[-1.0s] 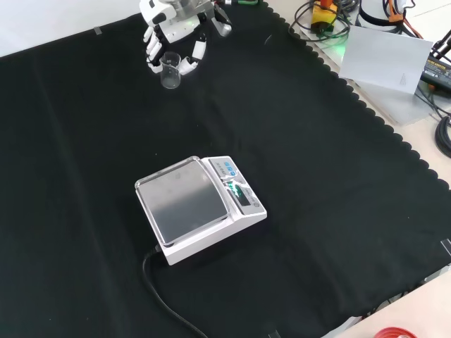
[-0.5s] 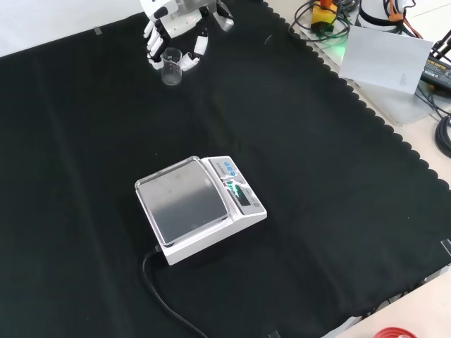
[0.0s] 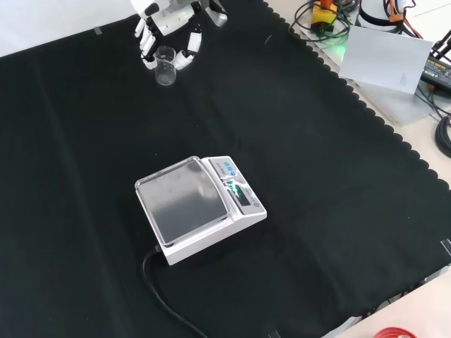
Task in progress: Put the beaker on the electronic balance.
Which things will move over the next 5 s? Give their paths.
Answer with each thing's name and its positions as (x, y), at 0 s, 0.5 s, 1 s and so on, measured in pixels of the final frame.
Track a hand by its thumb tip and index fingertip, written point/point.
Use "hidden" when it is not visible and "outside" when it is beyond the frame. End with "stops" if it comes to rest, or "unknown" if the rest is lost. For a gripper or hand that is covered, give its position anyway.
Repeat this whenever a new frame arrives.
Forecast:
clear glass beaker: (166, 66) (157, 73) (157, 86) (157, 99) (158, 113) (163, 128) (171, 143) (178, 158) (184, 173) (186, 180) (185, 182)
white five-fingered robot hand: (175, 66)/(154, 66) (169, 73)/(149, 72) (170, 84)/(149, 86) (170, 97)/(150, 100) (172, 110)/(151, 115) (177, 123)/(156, 131) (185, 138)/(165, 148) (192, 152)/(172, 164) (197, 166)/(177, 178) (199, 174)/(178, 187) (197, 178)/(177, 192)

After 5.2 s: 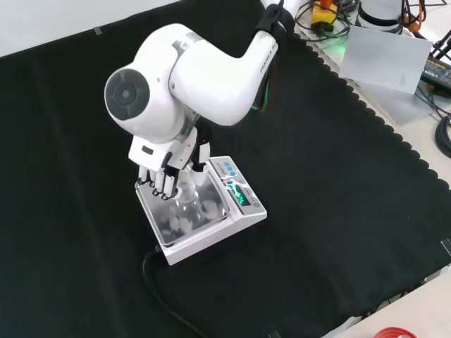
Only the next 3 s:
white five-fingered robot hand: (197, 180)/(176, 194) (196, 180)/(176, 194) (200, 182)/(172, 202) (205, 180)/(163, 206) (208, 173)/(156, 201) (206, 156)/(151, 179) (204, 142)/(148, 161)

